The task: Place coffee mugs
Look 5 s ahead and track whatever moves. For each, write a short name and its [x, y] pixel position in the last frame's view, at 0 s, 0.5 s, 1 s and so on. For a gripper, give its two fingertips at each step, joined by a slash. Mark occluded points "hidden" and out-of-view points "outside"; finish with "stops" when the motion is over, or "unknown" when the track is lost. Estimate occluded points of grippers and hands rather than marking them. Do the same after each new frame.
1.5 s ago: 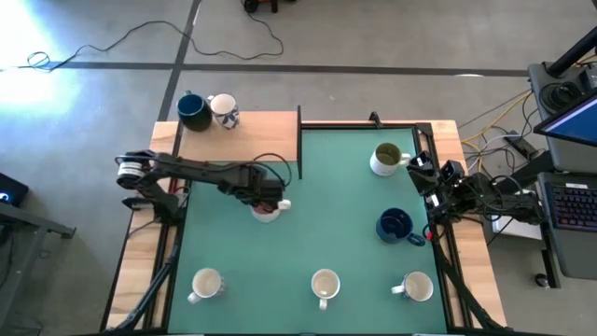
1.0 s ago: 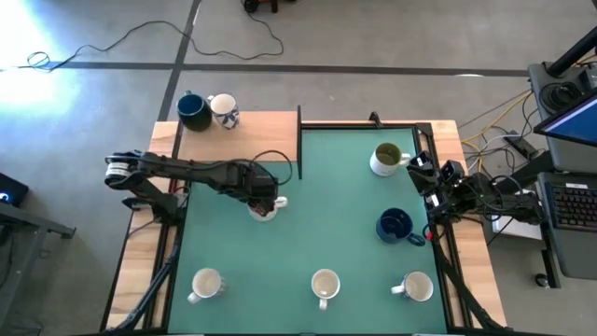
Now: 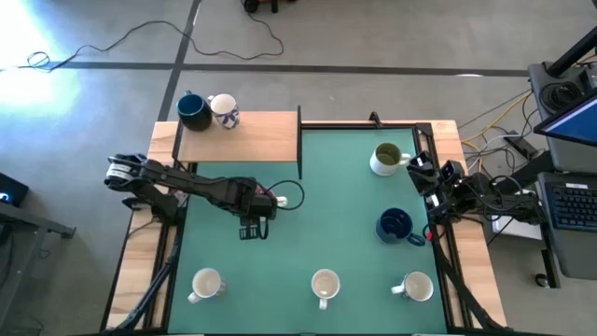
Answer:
white mug with pink interior: [263, 204] [261, 203] [259, 203] [255, 202] [254, 203] [255, 203] [257, 203] [256, 202] [256, 201] [260, 199] [260, 187]
robot's left gripper: [255, 208]/[256, 215] [259, 214]/[259, 216] [263, 213]/[263, 213] [262, 207]/[262, 207] [261, 204]/[262, 207] [254, 197]/[256, 201] [242, 187]/[244, 191] [242, 184]/[247, 191] [247, 186]/[248, 188] [252, 188]/[252, 188] [254, 172]/[255, 172]

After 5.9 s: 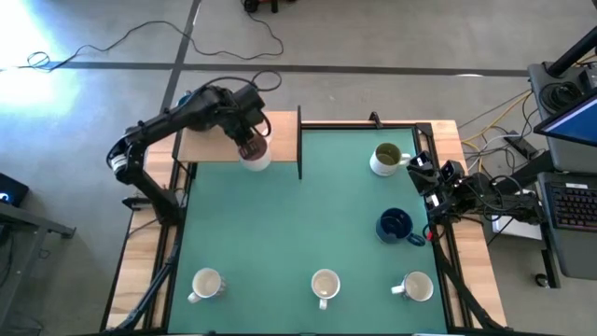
white mug with pink interior: [255, 153] [255, 147] [256, 140] [257, 142] [256, 141] [256, 137] [256, 130] [255, 124] [255, 120] [255, 116] [255, 114]
robot's left gripper: [248, 137]/[248, 137] [248, 126]/[249, 128] [249, 118]/[251, 121] [254, 139]/[255, 143] [251, 147]/[252, 151] [254, 145]/[254, 146] [253, 138]/[253, 138] [255, 131]/[255, 131] [254, 127]/[254, 128] [252, 123]/[252, 124] [254, 119]/[254, 123]

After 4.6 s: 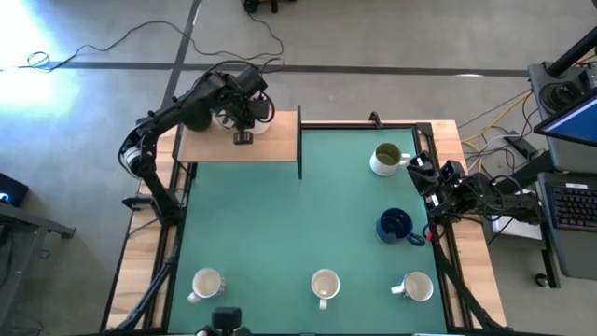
robot's left gripper: [253, 122]/[253, 124] [255, 118]/[255, 122] [256, 117]/[255, 120] [255, 118]/[255, 121] [265, 140]/[265, 144] [272, 191]/[272, 195] [259, 198]/[259, 202] [268, 199]/[268, 202] [278, 206]/[278, 210] [283, 208]/[283, 212] [287, 204]/[288, 209]
robot's right gripper: [409, 171]/[408, 168] [409, 171]/[408, 168] [409, 171]/[408, 168] [409, 171]/[408, 168] [409, 171]/[408, 168] [409, 171]/[408, 168] [409, 171]/[408, 168] [409, 171]/[408, 168] [405, 171]/[404, 168] [390, 171]/[391, 170] [379, 189]/[380, 188]

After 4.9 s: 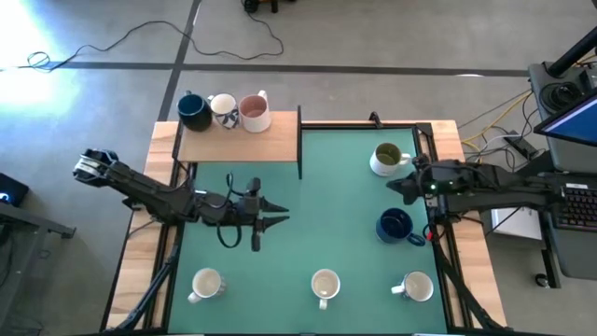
white mug with olive interior: [386, 160] [386, 160] [386, 160] [386, 160] [386, 160] [386, 160] [386, 160] [386, 157] [368, 145] [347, 143] [334, 150]
robot's left gripper: [289, 210]/[289, 215] [276, 190]/[277, 194] [269, 183]/[270, 188] [255, 175]/[257, 179] [248, 171]/[250, 176] [249, 172]/[250, 176] [248, 173]/[250, 177] [242, 168]/[244, 172] [240, 166]/[241, 170] stops
robot's right gripper: [382, 187]/[383, 186] [385, 189]/[387, 187] [383, 180]/[385, 178] [379, 172]/[384, 168] [376, 167]/[381, 163] [376, 165]/[381, 161] [374, 163]/[378, 160] [376, 166]/[376, 166] [362, 149]/[362, 149] [340, 148]/[340, 148] [332, 153]/[332, 153]

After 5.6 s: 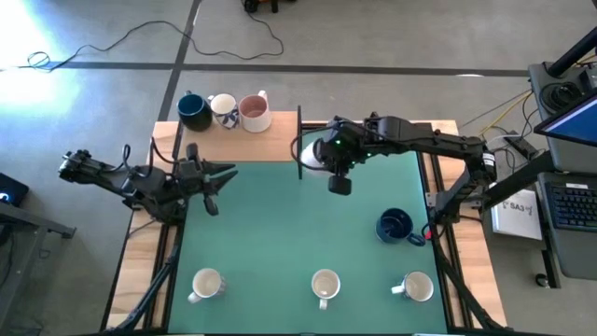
white mug with olive interior: [318, 159] [301, 176] [295, 193] [296, 207] [296, 207] [296, 207] [296, 207] [296, 207] [294, 207] [285, 205] [263, 203]
robot's left gripper: [236, 166]/[238, 170] [237, 166]/[238, 170] [239, 173]/[240, 177] [244, 187]/[245, 191] [253, 203]/[253, 208] [268, 211]/[268, 222] [284, 212]/[284, 223] [291, 209]/[290, 218] [290, 215]/[289, 221] [284, 219]/[284, 220] [263, 208]/[263, 209]
robot's right gripper: [321, 167]/[321, 167] [303, 185]/[303, 185] [292, 201]/[292, 201] [291, 215]/[291, 213] [307, 200]/[307, 192] [339, 167]/[342, 158] [356, 179]/[358, 172] [369, 184]/[372, 178] [372, 192]/[374, 186] stops

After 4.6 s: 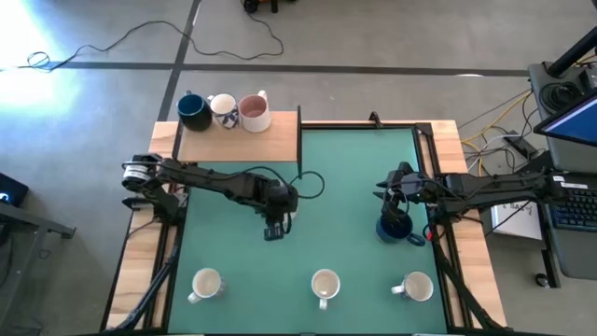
white mug with olive interior: [283, 204] [258, 203] [236, 201] [223, 200] [224, 199] [223, 198] [222, 197] [220, 188] [217, 175] [214, 162] [212, 154]
robot's left gripper: [282, 216]/[282, 216] [257, 207]/[257, 207] [232, 201]/[233, 201] [230, 198]/[235, 202] [220, 202]/[221, 211] [214, 204]/[215, 211] [220, 207]/[220, 207] [217, 199]/[217, 199] [211, 186]/[211, 186] [208, 171]/[208, 171] [203, 161]/[203, 162]

